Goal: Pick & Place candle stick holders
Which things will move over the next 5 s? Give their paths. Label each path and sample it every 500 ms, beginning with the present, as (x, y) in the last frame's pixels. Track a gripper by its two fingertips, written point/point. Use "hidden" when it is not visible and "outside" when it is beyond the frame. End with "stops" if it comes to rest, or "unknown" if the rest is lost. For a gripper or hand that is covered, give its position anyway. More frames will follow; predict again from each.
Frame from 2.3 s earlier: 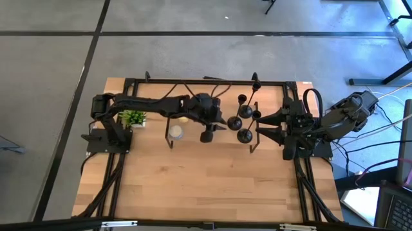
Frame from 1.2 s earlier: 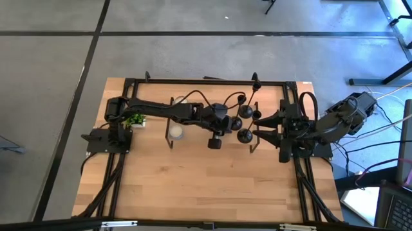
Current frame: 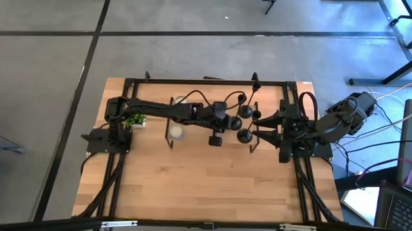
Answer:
robot's left gripper: (231, 127)/(231, 127) (231, 126)/(231, 126) (232, 126)/(232, 126) (229, 122)/(229, 122) (230, 120)/(230, 120) (234, 114)/(234, 118) (237, 107)/(237, 112) (239, 107)/(239, 111) stops

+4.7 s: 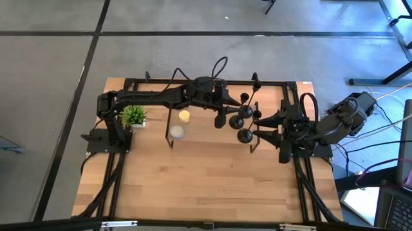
robot's left gripper: (241, 105)/(241, 110) (242, 104)/(242, 109) (243, 104)/(243, 107) (242, 105)/(242, 106) (239, 106)/(239, 107) (225, 96)/(225, 97) (222, 106)/(222, 107) (222, 111)/(222, 111) (230, 107)/(230, 108) (240, 106)/(240, 111) (244, 106)/(244, 112)
robot's right gripper: (253, 132)/(254, 123) (253, 132)/(254, 123) (253, 132)/(254, 123) (253, 132)/(254, 123) (253, 132)/(254, 124) (252, 114)/(256, 107) (248, 100)/(253, 97) (245, 97)/(250, 93) (257, 108)/(262, 105) stops

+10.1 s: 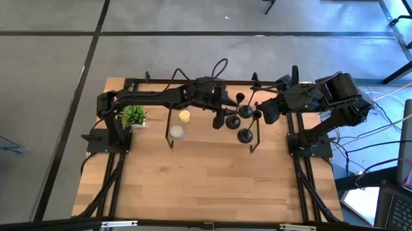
robot's left gripper: (240, 107)/(240, 113) (228, 103)/(228, 111) (207, 104)/(207, 112) (204, 120)/(205, 127) (201, 146)/(203, 153) (195, 152)/(198, 160) (196, 150)/(198, 158) (196, 149)/(198, 157) (198, 143)/(201, 151) stops
robot's right gripper: (257, 107)/(262, 104) (257, 103)/(263, 99) (260, 122)/(263, 114) (278, 161)/(276, 151) (276, 178)/(277, 170) (254, 174)/(254, 173) (251, 168)/(251, 168) (257, 160)/(257, 160) (257, 151)/(257, 151) (256, 146)/(256, 146) (256, 144)/(256, 144)

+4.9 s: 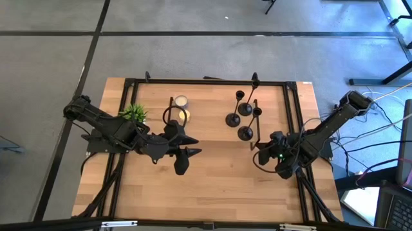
robot's left gripper: (199, 142)/(201, 150) (199, 141)/(201, 148) (199, 138)/(202, 146) (199, 134)/(202, 141) (199, 129)/(203, 135) (203, 133)/(208, 139) (203, 128)/(208, 134) stops
robot's right gripper: (256, 144)/(256, 144) (254, 147)/(254, 147) (257, 170)/(257, 170) (277, 154)/(277, 154) (285, 158)/(285, 158) (284, 153)/(284, 153) (280, 150)/(280, 150) (279, 149)/(279, 149) (274, 141)/(274, 141) (269, 133)/(269, 133) (263, 126)/(263, 126)

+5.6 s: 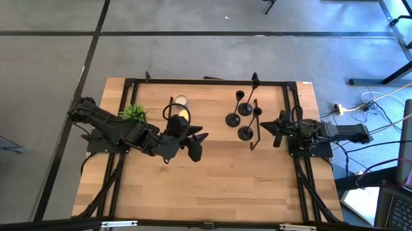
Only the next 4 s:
robot's left gripper: (203, 128)/(208, 133) (203, 128)/(208, 134) (203, 129)/(208, 135) (203, 129)/(208, 135) (198, 130)/(198, 130) (182, 124)/(182, 124) (164, 127)/(164, 127) (158, 125)/(158, 125) (160, 128)/(160, 128)

